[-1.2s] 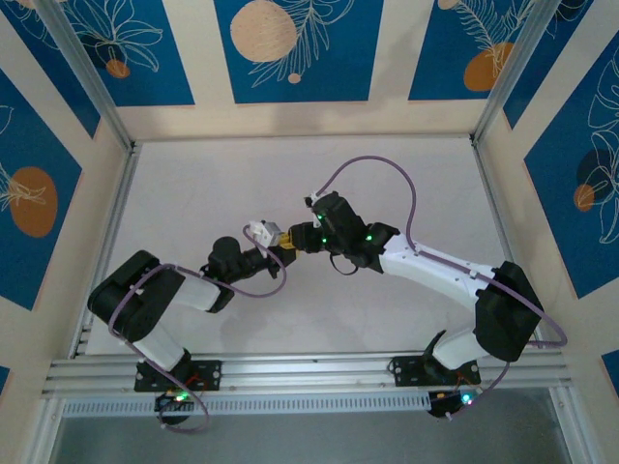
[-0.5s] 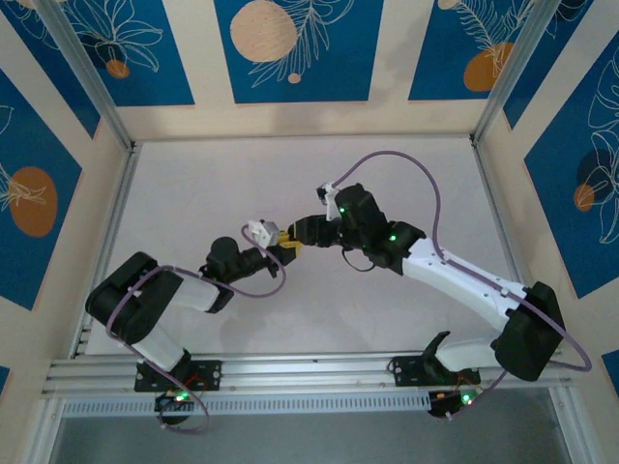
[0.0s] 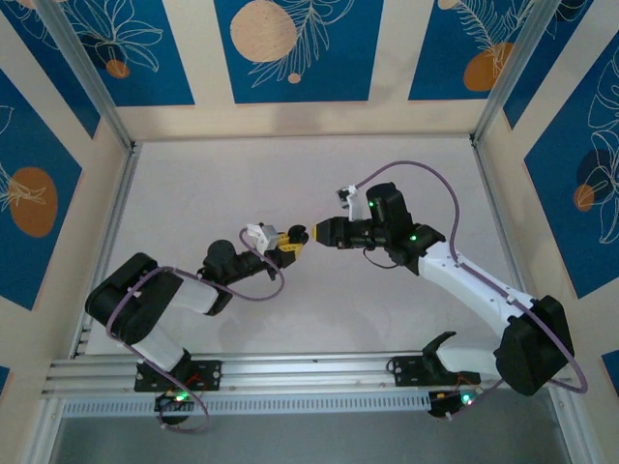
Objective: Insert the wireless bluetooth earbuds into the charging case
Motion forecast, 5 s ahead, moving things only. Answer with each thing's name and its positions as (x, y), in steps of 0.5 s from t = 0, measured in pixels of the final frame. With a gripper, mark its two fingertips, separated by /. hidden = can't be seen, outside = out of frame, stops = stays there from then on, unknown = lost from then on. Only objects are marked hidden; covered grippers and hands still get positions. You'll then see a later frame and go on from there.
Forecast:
black earbud charging case: (298, 235) (297, 234) (297, 234) (296, 235) (295, 234) (300, 237) (303, 242) (305, 243) (313, 231) (335, 230) (346, 235)
robot's left gripper: (299, 240)/(302, 244) (299, 239)/(301, 243) (299, 239)/(301, 244) (298, 241)/(301, 245) (297, 240)/(299, 244) (300, 243)/(302, 248) (305, 247)/(307, 252) (304, 247)/(306, 253) (311, 233)/(314, 235) (337, 236)/(341, 236) (347, 240)/(351, 239)
robot's right gripper: (312, 233)/(318, 233) (307, 236)/(310, 236) (302, 239)/(304, 239) (298, 242)/(300, 242) (295, 243)/(297, 243) (314, 226)/(323, 224) (300, 234)/(307, 232) (306, 237)/(310, 234) (356, 222)/(363, 225) (370, 228)/(377, 234) (376, 234)/(383, 240)

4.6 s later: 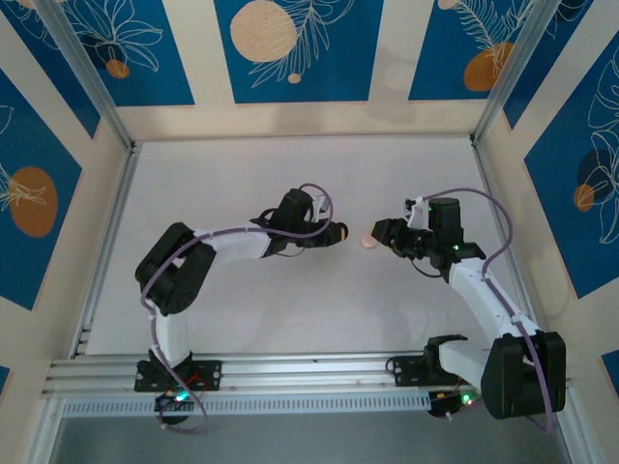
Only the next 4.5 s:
robot's left gripper: (340, 237)/(343, 237) (348, 242)/(352, 240) (349, 244)/(354, 242) (343, 248)/(353, 244) (299, 218)/(320, 216) (196, 223)/(231, 222) (179, 227)/(215, 227) (180, 225)/(215, 226) (178, 219)/(212, 218) (179, 219)/(213, 220)
robot's right gripper: (370, 231)/(378, 236) (377, 235)/(384, 240) (380, 235)/(387, 240) (383, 236)/(389, 242) (385, 231)/(406, 243) (404, 223)/(434, 230) (405, 216)/(436, 221) (399, 216)/(429, 217) (388, 218)/(417, 216) (389, 218)/(418, 216)

